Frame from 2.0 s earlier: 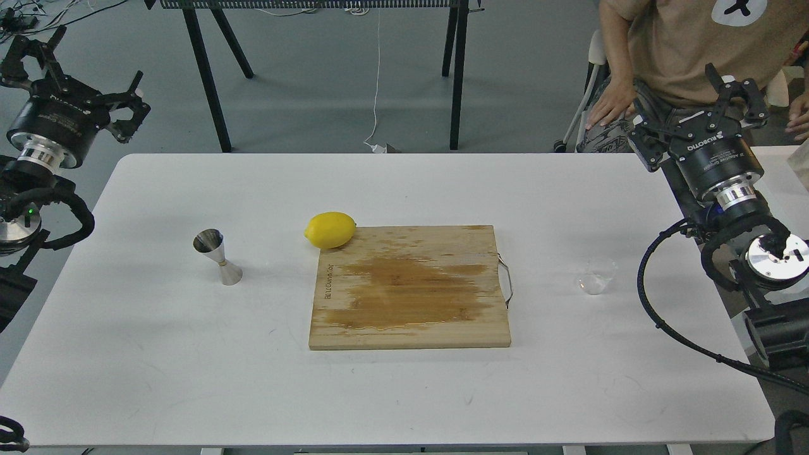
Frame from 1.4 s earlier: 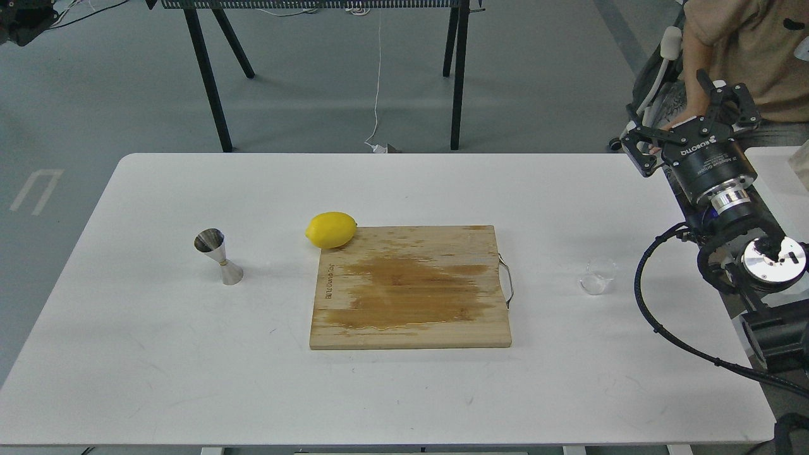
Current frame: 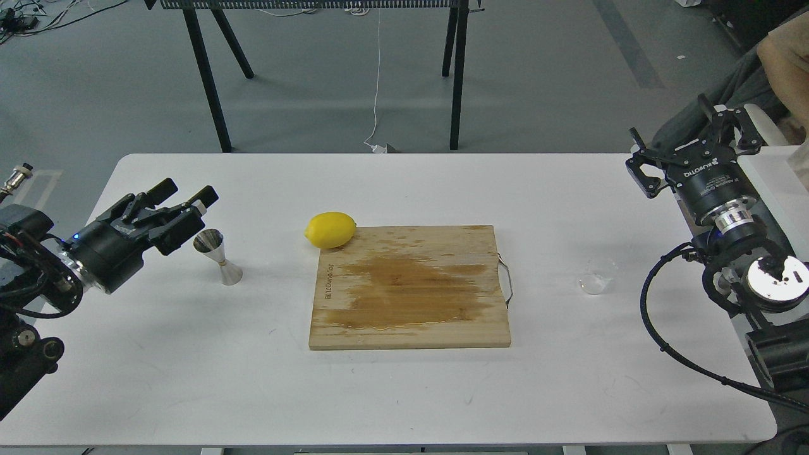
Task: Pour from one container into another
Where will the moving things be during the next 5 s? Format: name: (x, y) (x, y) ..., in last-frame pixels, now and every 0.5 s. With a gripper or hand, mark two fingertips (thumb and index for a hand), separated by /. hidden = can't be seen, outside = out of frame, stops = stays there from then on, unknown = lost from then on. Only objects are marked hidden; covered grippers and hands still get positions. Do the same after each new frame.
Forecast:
human hand on the left: outside outside (800, 135)/(785, 149) (772, 124)/(754, 136) (772, 123)/(756, 136) (772, 120)/(756, 134) (772, 118)/(756, 133) outside outside outside outside
robot's left gripper: (215, 197)/(178, 189) (213, 236)/(173, 228) (209, 250)/(169, 243) (223, 267)/(183, 262) (234, 265)/(195, 263) (243, 260)/(203, 258) (250, 259)/(211, 257) (253, 251)/(213, 251) (252, 250)/(218, 249) (245, 250)/(227, 250) (239, 253)/(235, 253)
robot's right gripper: (701, 98)/(638, 128) (703, 98)/(639, 128) (708, 96)/(644, 127) (710, 98)/(646, 129) (714, 98)/(650, 129) (722, 95)/(657, 127) stops

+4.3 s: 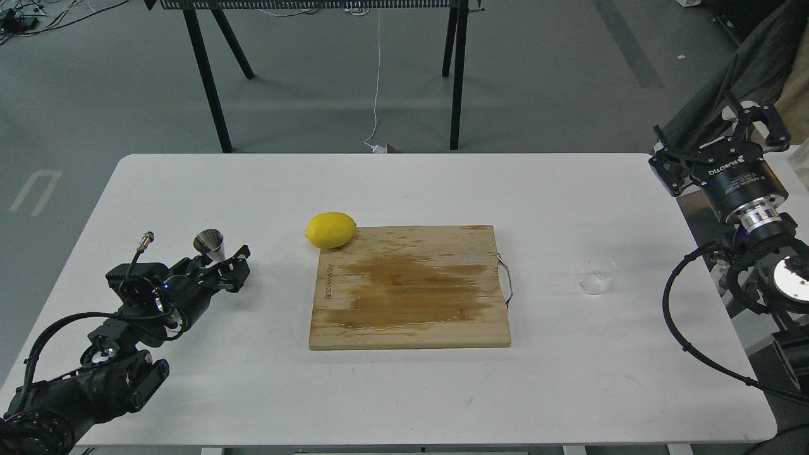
steel jigger: (217, 257) (217, 255) (204, 218) (270, 143) (373, 145) (400, 212) (400, 240) (394, 254) (388, 254) stops
robot's left gripper: (248, 251)/(223, 250) (239, 252)/(233, 252) (232, 232)/(228, 231) (261, 104)/(256, 102) (418, 151)/(413, 149) (425, 211)/(420, 209) (423, 248)/(419, 245) (422, 254)/(417, 251) (411, 254)/(406, 251) (413, 258)/(404, 252) (416, 262)/(400, 251)
robot's right gripper: (727, 94)/(662, 125) (728, 95)/(662, 126) (728, 99)/(663, 130) (727, 100)/(663, 131) (735, 105)/(670, 135) (734, 108)/(670, 138) stops

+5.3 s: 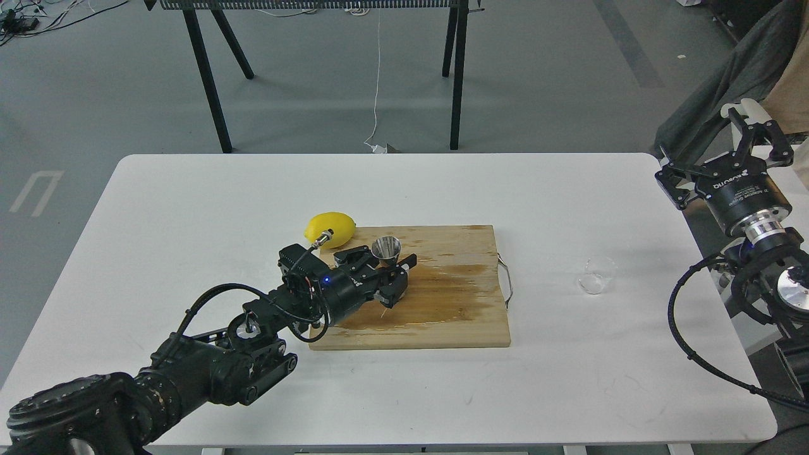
robot's left gripper: (420, 268)/(391, 248) (419, 282)/(387, 260) (420, 287)/(388, 264) (419, 288)/(388, 265) (418, 291)/(386, 268) (411, 297)/(380, 275) (395, 292)/(364, 270) (385, 292)/(354, 270) (314, 265)/(283, 254) (290, 145)/(278, 173) (140, 51)/(180, 101)
robot's right gripper: (732, 111)/(668, 141) (732, 111)/(668, 141) (734, 110)/(669, 140) (734, 110)/(670, 140) (734, 109)/(670, 139) (735, 109)/(671, 139) (735, 109)/(671, 139) (735, 110)/(671, 140) (737, 111)/(672, 140) (732, 105)/(668, 135) (698, 126)/(643, 153)

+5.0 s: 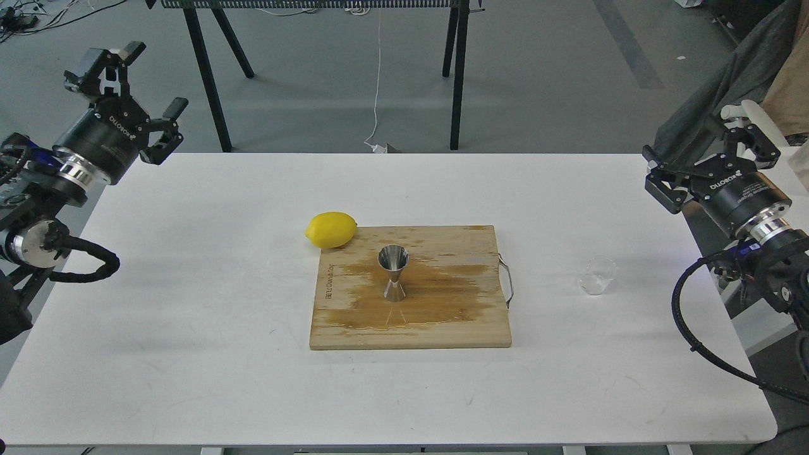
robot's left gripper: (140, 52)/(180, 102) (153, 77)/(191, 125) (165, 90)/(201, 137) (167, 93)/(203, 139) (167, 94)/(202, 140) (167, 98)/(202, 143) (167, 102)/(202, 148) (162, 104)/(197, 149) (158, 109)/(192, 154) stops
robot's right gripper: (696, 129)/(641, 155) (696, 198)/(643, 219) (683, 262)/(634, 268) (667, 279)/(620, 283) (646, 280)/(601, 286) (634, 282)/(592, 288) (635, 271)/(594, 277) (617, 273)/(578, 279) (614, 269)/(584, 275) (608, 269)/(589, 273) (602, 263)/(587, 266)

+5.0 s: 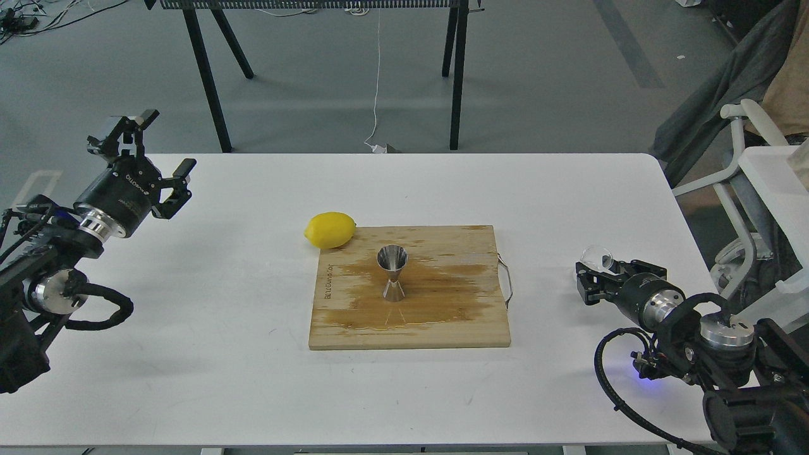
small clear glass cup: (595, 265) (566, 210) (475, 173) (434, 194) (412, 210) (406, 213) (402, 219) (398, 227) (394, 230) (389, 233) (386, 233)
robot's left gripper: (156, 114)/(190, 159) (162, 118)/(196, 162) (168, 120)/(201, 164) (178, 126)/(210, 169) stops
robot's right gripper: (602, 262)/(587, 265) (566, 192)/(551, 201) (468, 157)/(459, 174) (430, 180)/(427, 199) (409, 193)/(410, 212) (399, 189)/(403, 206) (397, 198)/(403, 215) (390, 207)/(398, 223) (386, 211)/(395, 226) (380, 215)/(390, 229) (375, 217)/(387, 228)

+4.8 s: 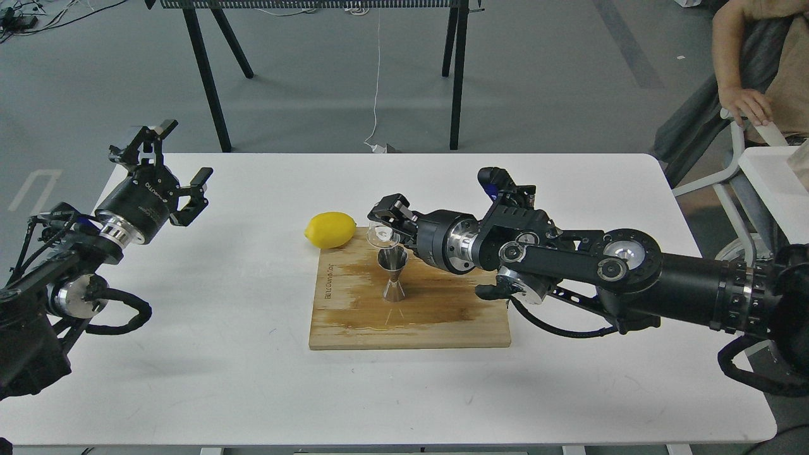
small clear glass cup: (386, 233) (386, 233) (384, 231) (383, 229) (380, 227) (378, 227) (378, 226) (376, 220) (404, 171) (541, 152) (624, 238)
human hand on the left: (771, 105)/(767, 123) (772, 104)/(769, 123) (785, 105)/(781, 121) (804, 117)/(801, 133) outside outside outside outside outside outside outside
robot's right gripper: (375, 216)/(386, 228) (375, 217)/(388, 227) (375, 219)/(389, 228) (376, 221)/(390, 230) (367, 223)/(383, 230) (368, 224)/(383, 230) (367, 223)/(383, 228) (366, 218)/(382, 224) (389, 135)/(396, 154) (581, 145)/(564, 159) (630, 232)/(612, 235)

